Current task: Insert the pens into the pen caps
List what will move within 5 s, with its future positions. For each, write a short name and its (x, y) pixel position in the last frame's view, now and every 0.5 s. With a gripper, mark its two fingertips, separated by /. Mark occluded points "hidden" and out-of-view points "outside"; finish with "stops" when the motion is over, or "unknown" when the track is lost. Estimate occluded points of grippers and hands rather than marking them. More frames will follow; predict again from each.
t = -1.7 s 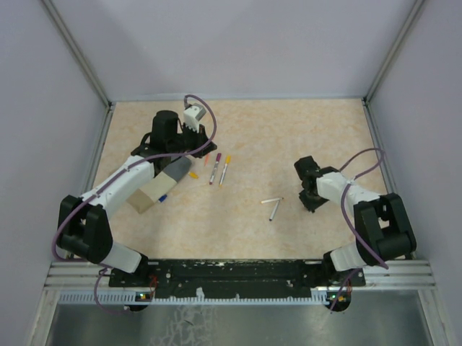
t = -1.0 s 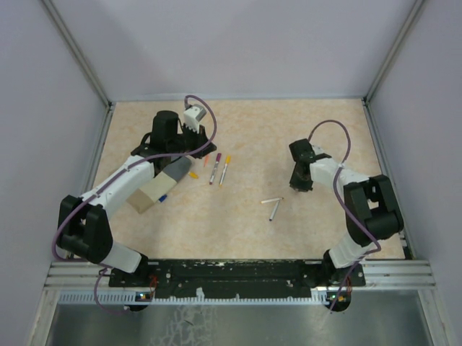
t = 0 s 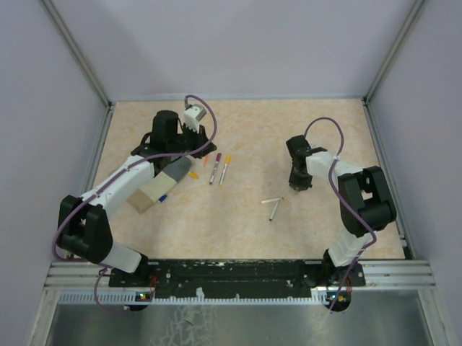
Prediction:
orange pen: (210, 148) (210, 148) (210, 148) (214, 149) (221, 155) (236, 163) (242, 168) (246, 172) stops
robot's left gripper: (214, 147)/(215, 147) (215, 147)/(215, 147) (214, 147)/(215, 147) (218, 150)/(219, 150) (226, 157)/(227, 157) (241, 166)/(241, 166) (247, 171)/(248, 171) (251, 176)/(252, 176) stops
robot's right gripper: (296, 189)/(299, 189) (296, 189)/(299, 190) (296, 189)/(297, 189) (290, 190)/(291, 190) (280, 185)/(280, 185) (262, 162)/(263, 162) (263, 146)/(263, 146) (263, 143)/(264, 143) (261, 145)/(262, 145) stops

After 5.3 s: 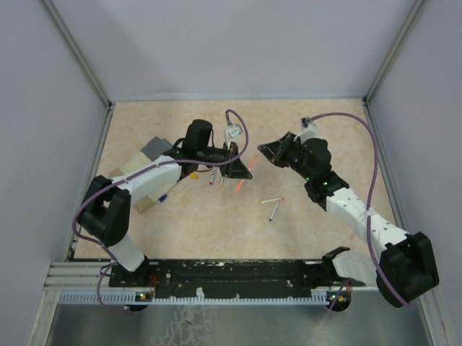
orange pen: (246, 173) (246, 173) (246, 173) (246, 173) (246, 173) (246, 173) (246, 173) (245, 174) (244, 175) (242, 174) (241, 164)
robot's left gripper: (252, 176)/(252, 177) (252, 176)/(252, 176) (252, 176)/(252, 176) (252, 176)/(252, 176) (252, 176)/(252, 176) (252, 176)/(252, 176) (252, 176)/(252, 176) (251, 177)/(251, 177) (250, 176)/(250, 177) (247, 177)/(248, 177) (246, 164)/(246, 165)
robot's right gripper: (259, 147)/(260, 147) (258, 153)/(259, 153) (264, 148)/(265, 148) (263, 147)/(264, 147) (261, 147)/(261, 147) (259, 149)/(260, 149) (258, 152)/(259, 152) (255, 155)/(256, 155) (255, 155)/(255, 155) (251, 156)/(251, 156) (242, 151)/(245, 151)

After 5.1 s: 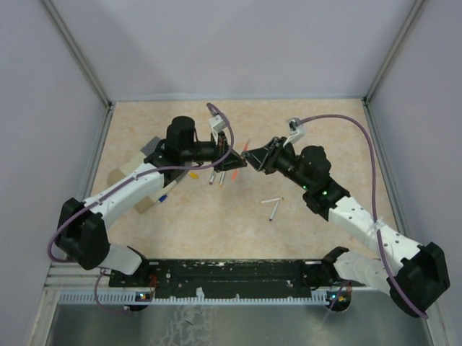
orange pen: (241, 159) (239, 153) (239, 156) (239, 156) (238, 157) (240, 159) (244, 160) (243, 151) (240, 148) (236, 146) (235, 146)
robot's left gripper: (246, 162)/(246, 163) (244, 157)/(245, 158) (245, 158)/(245, 159) (245, 159)/(245, 160) (245, 159)/(245, 160) (245, 165)/(245, 166) (248, 171)/(248, 172) (249, 152)/(249, 152) (248, 151)/(249, 152) (242, 150)/(242, 150) (240, 149)/(241, 150)
robot's right gripper: (242, 152)/(246, 152) (255, 143)/(262, 142) (245, 132)/(252, 132) (242, 135)/(244, 134) (242, 135)/(243, 135) (239, 146)/(240, 145) (238, 150)/(239, 150) (243, 136)/(250, 134) (270, 138)/(280, 137) (292, 152)/(300, 153) (256, 162)/(263, 158)

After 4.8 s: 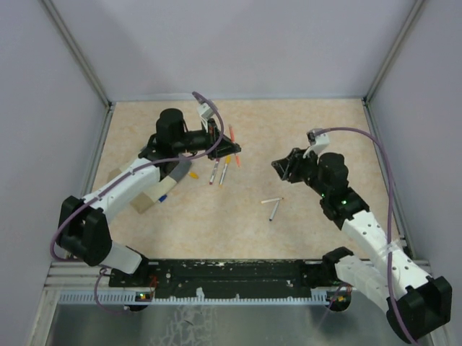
orange pen: (235, 146) (235, 147) (236, 148) (235, 147) (234, 147) (238, 148) (241, 152) (237, 150) (235, 148) (231, 151) (227, 156)
robot's left gripper: (240, 148)/(241, 148) (241, 150)/(241, 150) (242, 151)/(242, 151) (241, 150)/(241, 150) (240, 149)/(241, 151) (229, 141)/(231, 147) (220, 128)/(225, 134) (222, 140)/(229, 148) (225, 146)/(230, 152) (227, 149)/(231, 154) (230, 154)/(232, 157)
robot's right gripper: (273, 161)/(281, 160) (242, 164)/(249, 158) (236, 156)/(240, 151) (232, 157)/(234, 155) (233, 155)/(233, 155) (253, 149)/(254, 148) (254, 149)/(254, 148) (239, 139)/(239, 138) (236, 140)/(236, 139) (232, 145)/(232, 145) (231, 149)/(231, 149)

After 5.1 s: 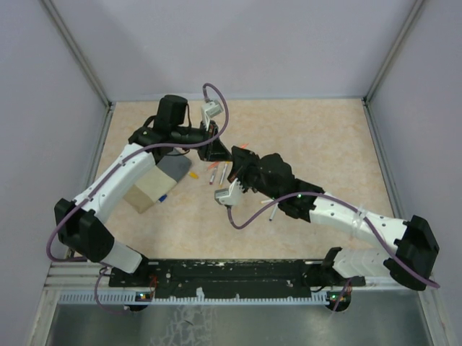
orange pen: (227, 156) (226, 150) (219, 144) (207, 141) (190, 141) (183, 136) (181, 135) (194, 135) (207, 135) (217, 138) (226, 143)
robot's left gripper: (231, 156)/(232, 157) (231, 152)/(231, 152) (224, 141)/(224, 141) (213, 138)/(213, 138) (194, 137)/(194, 137) (187, 135)/(187, 135) (185, 133)/(185, 133) (190, 133)/(190, 133) (212, 136)/(212, 136) (233, 134)/(233, 134) (230, 142)/(230, 142)
robot's right gripper: (231, 150)/(231, 149) (232, 154)/(228, 148) (252, 167)/(254, 158) (270, 145)/(282, 139) (290, 147)/(301, 149) (281, 141)/(291, 142) (275, 143)/(285, 144) (277, 148)/(287, 149) (274, 163)/(285, 163) (274, 164)/(286, 165) (306, 180)/(322, 185)

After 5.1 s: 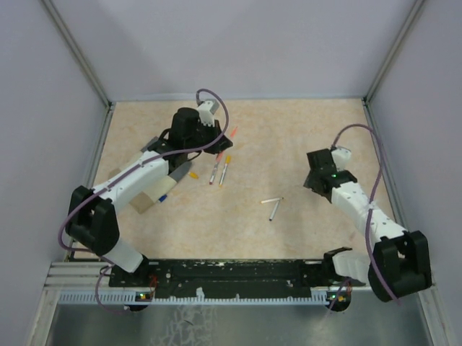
orange pen: (227, 143) (234, 144) (238, 147) (239, 147) (239, 148) (239, 149) (239, 149) (239, 148) (240, 146) (241, 146) (237, 151)
robot's left gripper: (231, 143)/(231, 143) (238, 144)/(238, 144) (242, 147)/(242, 147) (242, 148)/(242, 148) (243, 148)/(243, 148) (243, 149)/(243, 149) (243, 149)/(243, 149) (244, 148)/(244, 148) (245, 146)/(245, 146) (245, 146)/(245, 146) (241, 151)/(241, 151)
robot's right gripper: (315, 184)/(330, 191) (350, 204)/(362, 222) (351, 220)/(358, 239) (350, 224)/(356, 241) (353, 227)/(356, 236) (353, 225)/(355, 231) (338, 201)/(342, 208) (344, 212)/(355, 230) (341, 218)/(350, 233) (340, 221)/(344, 228) (331, 211)/(334, 215)

